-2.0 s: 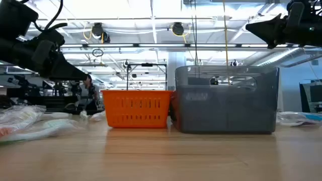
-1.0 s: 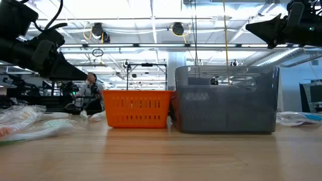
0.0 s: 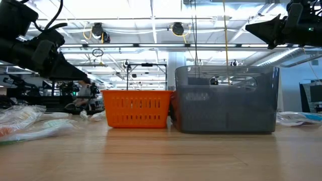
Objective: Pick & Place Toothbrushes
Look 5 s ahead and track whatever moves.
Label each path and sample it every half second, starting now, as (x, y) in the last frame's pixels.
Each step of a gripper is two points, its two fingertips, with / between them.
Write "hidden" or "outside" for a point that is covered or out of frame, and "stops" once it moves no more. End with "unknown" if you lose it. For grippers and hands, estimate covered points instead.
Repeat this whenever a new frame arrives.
robot's left gripper: (87, 76)/(87, 75) (87, 76)/(87, 75) (87, 77)/(88, 76) (89, 71)/(90, 69) (92, 56)/(93, 53) (91, 56)/(93, 53) (91, 53)/(93, 50) stops
robot's right gripper: (247, 36)/(247, 36) (247, 36)/(247, 36) (247, 34)/(247, 34) (248, 32)/(247, 32) (248, 30)/(248, 31) (248, 30)/(248, 30) (256, 2)/(256, 3) (226, 18)/(227, 20) (229, 57)/(235, 58) (241, 80)/(243, 79) (251, 96)/(249, 94)

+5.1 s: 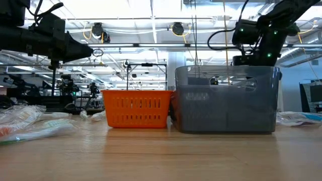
blue wrapped toothbrush: hidden hidden hidden hidden hidden (219, 72) (208, 58) (189, 34) (188, 30) stops
robot's left gripper: (91, 53)/(93, 49) (91, 52)/(93, 49) (91, 53)/(93, 49) (91, 53)/(93, 49) (91, 52)/(93, 48) (92, 43)/(93, 38) (104, 37)/(105, 32) (142, 25)/(145, 22) (172, 17)/(176, 15) (183, 15)/(187, 14) (186, 13)/(190, 11)
robot's right gripper: (251, 98)/(249, 96) (251, 106)/(247, 103) (252, 112)/(248, 108) (250, 109)/(250, 109) (243, 95)/(243, 95) (224, 61)/(224, 61) (207, 38)/(207, 38) (195, 7)/(195, 7) (196, 2)/(196, 2) (194, 2)/(194, 2) outside

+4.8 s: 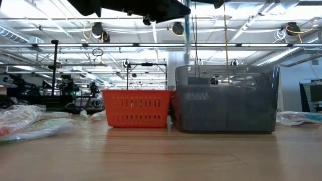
blue wrapped toothbrush: (187, 28) (186, 29) (184, 31) (169, 38) (152, 54) (147, 58) (143, 61) (163, 86) (165, 91) stops
robot's left gripper: (186, 12)/(190, 10) (187, 15)/(190, 12) (188, 14)/(189, 14) (172, 22)/(172, 22) (161, 37)/(161, 37) (154, 43)/(154, 43) (151, 53)/(151, 53) (152, 52)/(151, 53) (153, 52)/(150, 52) (127, 62)/(129, 62) (101, 88)/(107, 88)
robot's right gripper: outside (189, 1)/(189, 1) (189, 1)/(189, 1) (193, 6)/(193, 7) (196, 6)/(195, 7) (196, 5)/(195, 7) (195, 5)/(195, 7) (195, 5)/(195, 7) (196, 9)/(195, 11) stops

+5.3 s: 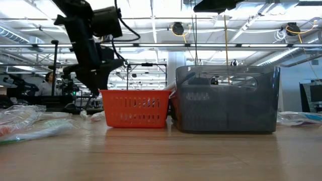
orange wrapped toothbrush: (102, 115) (101, 116) (97, 117) (93, 113) (101, 90) (120, 57) (146, 27) (162, 17) (168, 21) (169, 26) (169, 27)
robot's left gripper: (99, 96)/(106, 96) (97, 111)/(104, 112) (102, 118)/(108, 118) (106, 116)/(106, 116) (107, 93)/(107, 93) (136, 47)/(136, 47) (155, 13)/(155, 13) outside (171, 2)/(171, 2) (169, 11)/(169, 11) (169, 10)/(169, 10)
robot's right gripper: (196, 9)/(195, 10) (196, 9)/(195, 11) (196, 10)/(195, 11) (196, 10)/(195, 11) (196, 10)/(195, 11) (196, 10)/(195, 11) (194, 4)/(193, 6) (182, 5)/(182, 7) (173, 2)/(173, 5) outside/(175, 1) (169, 1)/(169, 4)

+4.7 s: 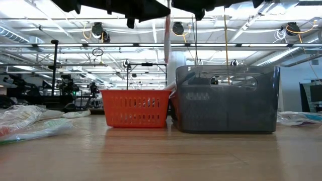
orange wrapped toothbrush: (168, 28) (170, 27) (173, 26) (174, 26) (174, 25) (173, 26) (171, 31) (171, 31) (172, 30) (176, 33) (195, 40)
robot's left gripper: (169, 10)/(169, 10) (169, 10)/(169, 9) (169, 10)/(170, 10) (169, 10)/(170, 10) (169, 9)/(170, 9) (169, 10)/(169, 10) (169, 11)/(169, 11) (169, 14)/(169, 14) (169, 13)/(169, 13) (166, 19)/(168, 18) (163, 23)/(166, 21)
robot's right gripper: (173, 2)/(173, 5) (170, 3)/(170, 6) (170, 5)/(170, 8) outside/(168, 5) (162, 5)/(162, 8) outside/(163, 2) outside outside outside outside (179, 0)/(178, 3)

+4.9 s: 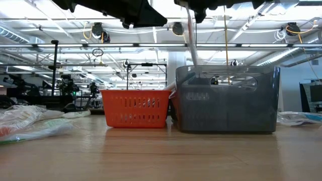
orange wrapped toothbrush: (192, 38) (210, 48) (227, 59) (235, 77) (237, 84) (229, 120) stops
robot's right gripper: outside (186, 9)/(185, 12) (195, 29)/(195, 32) (202, 42)/(201, 46) (204, 44)/(203, 52) (206, 43)/(202, 56) (228, 41)/(222, 51) (271, 58)/(261, 67) (288, 92)/(276, 96) (292, 119)/(279, 118) (291, 127)/(284, 126)

